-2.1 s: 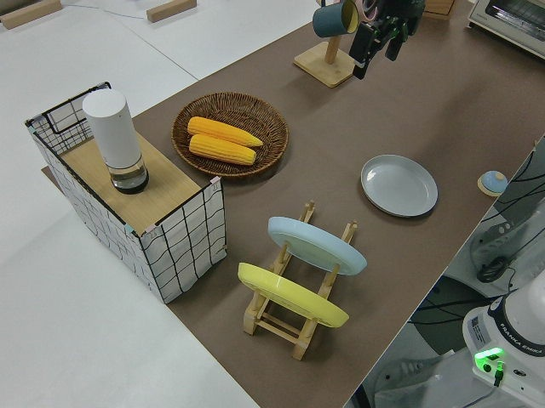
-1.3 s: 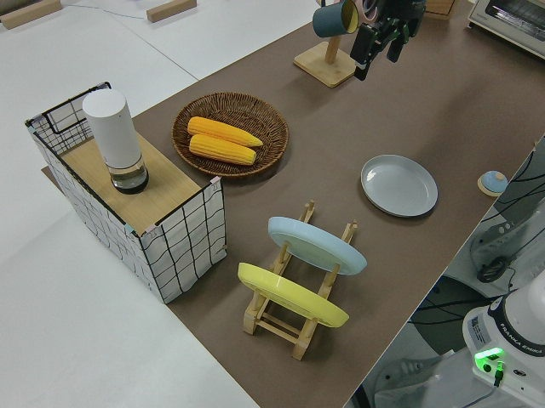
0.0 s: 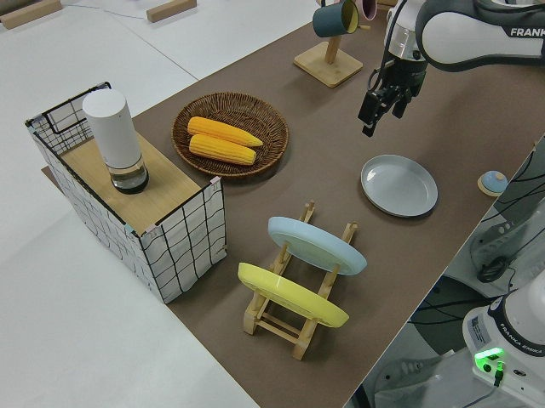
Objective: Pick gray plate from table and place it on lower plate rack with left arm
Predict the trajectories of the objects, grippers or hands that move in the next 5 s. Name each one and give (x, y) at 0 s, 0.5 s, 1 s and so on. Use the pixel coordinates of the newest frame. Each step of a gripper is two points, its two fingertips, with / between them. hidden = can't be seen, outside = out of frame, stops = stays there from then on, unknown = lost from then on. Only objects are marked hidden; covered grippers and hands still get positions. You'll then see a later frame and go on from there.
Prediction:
gray plate: (399, 185) (399, 185) (399, 185) (399, 185) (399, 185) (399, 184) (395, 178) (391, 172) (388, 169) (391, 161) (400, 145)
robot's left gripper: (394, 116)/(367, 133) (386, 146)/(360, 163) (384, 162)/(359, 179) (375, 170)/(350, 186) (371, 174)/(347, 190) (371, 178)/(350, 191) (364, 181)/(358, 185) (362, 182)/(360, 183) (361, 181)/(360, 181) (363, 178)/(362, 179) (371, 164)/(370, 164)

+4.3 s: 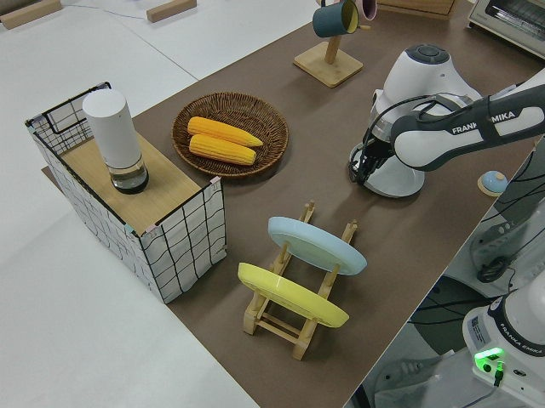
gray plate: (387, 168) (396, 152) (405, 136) (414, 120) (408, 112) (402, 103) (382, 113) (364, 126) (348, 140) (331, 154) (334, 178)
robot's left gripper: (360, 181)/(359, 181) (367, 170)/(367, 170) (375, 160)/(375, 160) (388, 125)/(388, 125) (394, 101)/(394, 101) (378, 101)/(378, 101) (360, 104)/(360, 104) (350, 97)/(350, 97) (341, 108)/(341, 108) (334, 135)/(334, 135) (340, 164)/(340, 164)

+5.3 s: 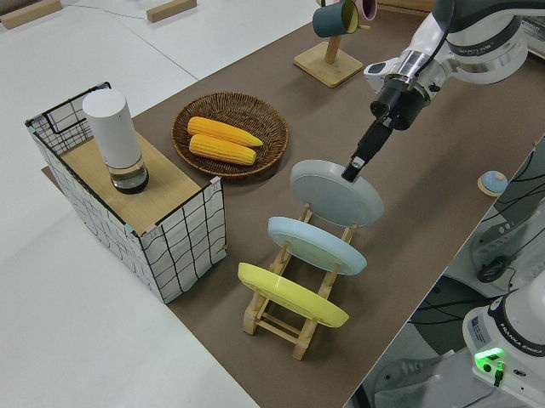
gray plate: (337, 194) (340, 201) (340, 205) (337, 207) stops
robot's left gripper: (344, 179)/(344, 179) (350, 189)/(350, 189) (354, 193)/(354, 193) (353, 195)/(354, 194) (351, 193)/(360, 188) (351, 174)/(362, 169) (364, 127)/(366, 127) (392, 70)/(384, 78) (401, 42)/(378, 57) (392, 36)/(367, 51) (378, 43)/(356, 59)

